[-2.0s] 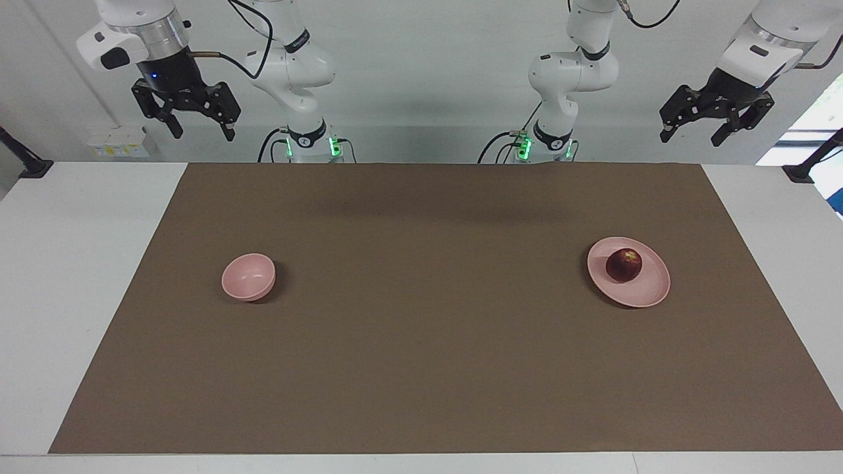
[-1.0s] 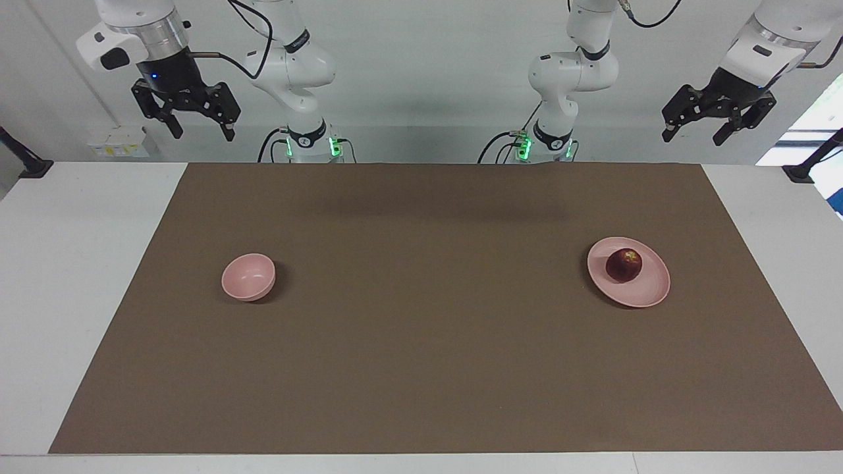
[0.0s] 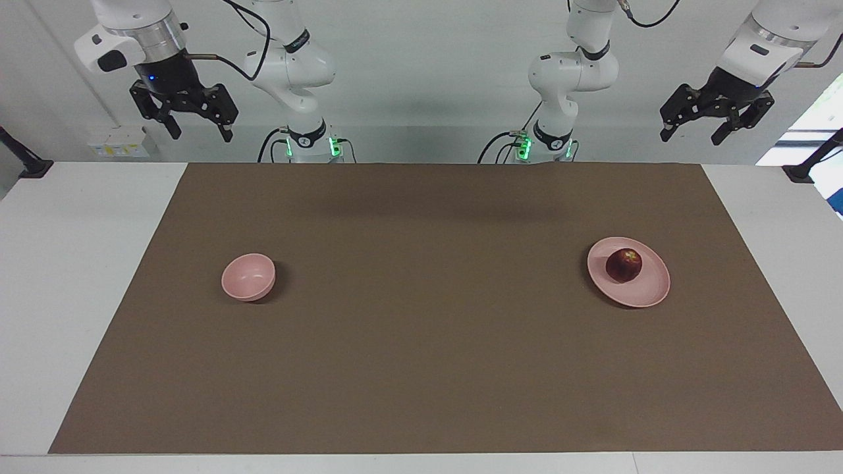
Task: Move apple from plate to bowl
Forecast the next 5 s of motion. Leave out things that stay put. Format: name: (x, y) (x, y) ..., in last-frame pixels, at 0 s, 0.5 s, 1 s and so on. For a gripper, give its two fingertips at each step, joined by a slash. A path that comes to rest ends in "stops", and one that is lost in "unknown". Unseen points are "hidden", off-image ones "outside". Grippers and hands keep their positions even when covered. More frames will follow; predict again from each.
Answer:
dark red apple: (624, 265) (624, 265) (624, 265) (624, 265) (624, 265) (624, 265) (624, 265) (614, 262) (566, 244) (509, 228) (461, 205)
robot's left gripper: (667, 137)/(714, 140) (665, 147)/(712, 150) (649, 194)/(693, 196) (630, 232)/(671, 235) (614, 262)/(651, 264) (613, 266)/(647, 269) (617, 268)/(643, 270) (606, 263)/(634, 267) (557, 243)/(584, 249) (503, 225)/(527, 233) (462, 200)/(480, 212)
robot's right gripper: (179, 136)/(227, 139) (185, 140)/(232, 143) (187, 142)/(234, 145) (189, 144)/(236, 146) (189, 144)/(236, 146) (190, 144)/(236, 147) (190, 144)/(236, 147) (202, 146)/(247, 145) (217, 144)/(256, 139) (245, 132)/(276, 134) (281, 126)/(302, 136)

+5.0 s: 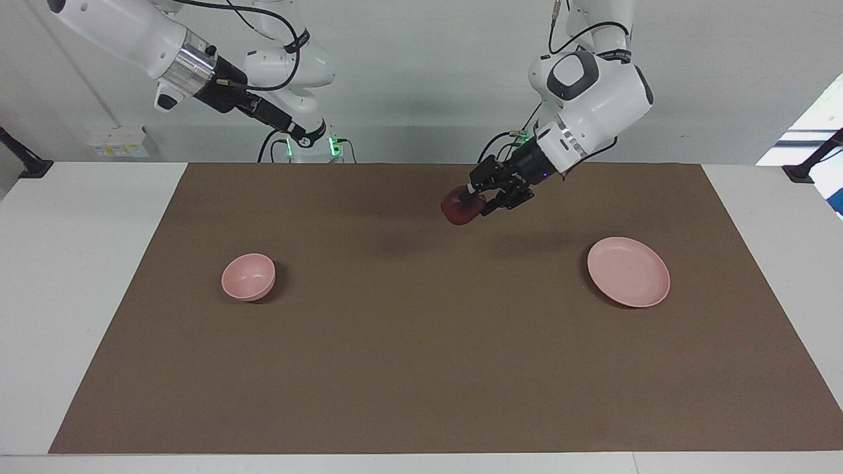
dark red apple: (461, 205) (438, 193) (388, 168) (379, 155) (381, 155) (381, 155) (381, 155) (378, 157) (353, 169) (302, 197) (263, 234)
robot's left gripper: (462, 201)/(480, 212) (445, 188)/(457, 202) (392, 158)/(406, 176) (383, 144)/(398, 164) (383, 143)/(397, 163) (383, 143)/(397, 163) (383, 144)/(397, 164) (385, 143)/(400, 165) (407, 151)/(425, 178) (439, 181)/(465, 201) (511, 208)/(550, 215)
robot's right gripper: (281, 126)/(302, 136) (317, 137)/(331, 154) (353, 147)/(364, 171) (357, 150)/(368, 174) (366, 147)/(379, 170) (371, 147)/(384, 168) (373, 149)/(384, 168) (372, 150)/(384, 168) (351, 161)/(363, 176) (293, 192)/(317, 197) (239, 248)/(271, 243)

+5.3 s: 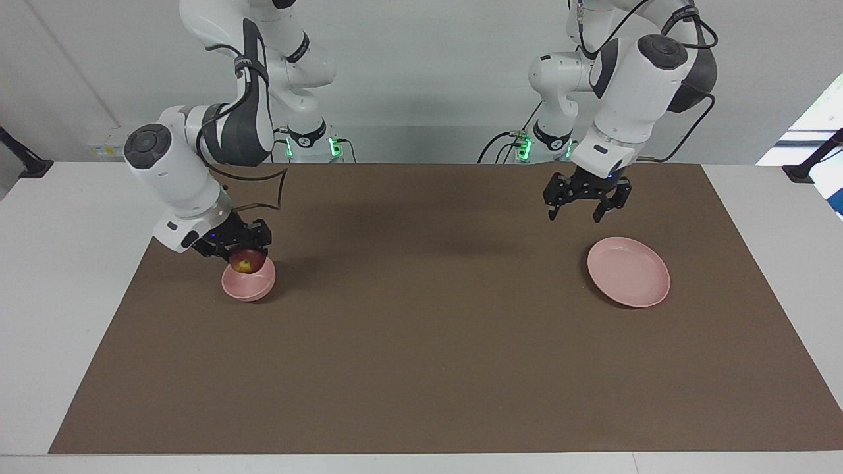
dark red apple: (246, 255) (243, 272) stops
robot's left gripper: (552, 217)/(593, 219) (624, 167)/(672, 172) (645, 141)/(694, 145) (656, 146)/(705, 147) (658, 150)/(708, 154) (659, 155)/(707, 158) (657, 159)/(704, 160) (660, 157)/(707, 158) stops
robot's right gripper: (231, 259)/(264, 253) (227, 275)/(260, 268) (229, 280)/(261, 273) (230, 284)/(261, 278) (230, 285)/(262, 278) (232, 281)/(263, 275) (233, 280)/(263, 274) (227, 280)/(265, 273) (221, 278)/(260, 272) (220, 246)/(263, 246) (200, 182)/(245, 185)

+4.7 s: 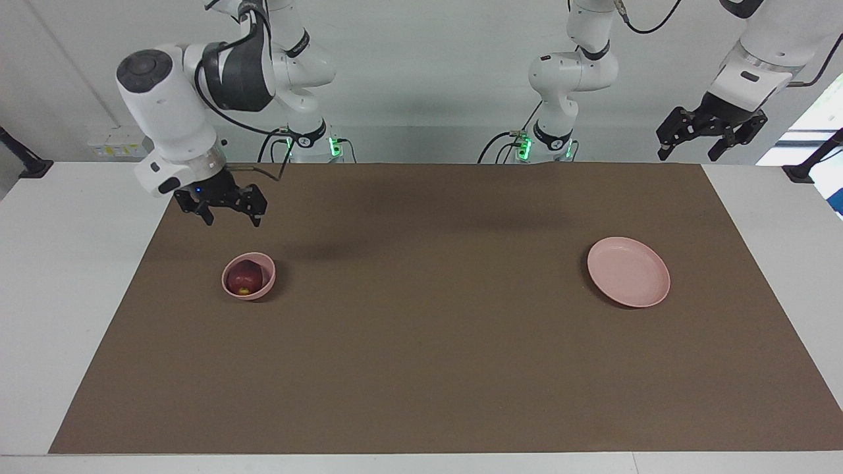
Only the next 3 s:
robot's right gripper: (212, 221)/(255, 222) (194, 158)/(240, 161) (186, 130)/(234, 132) stops

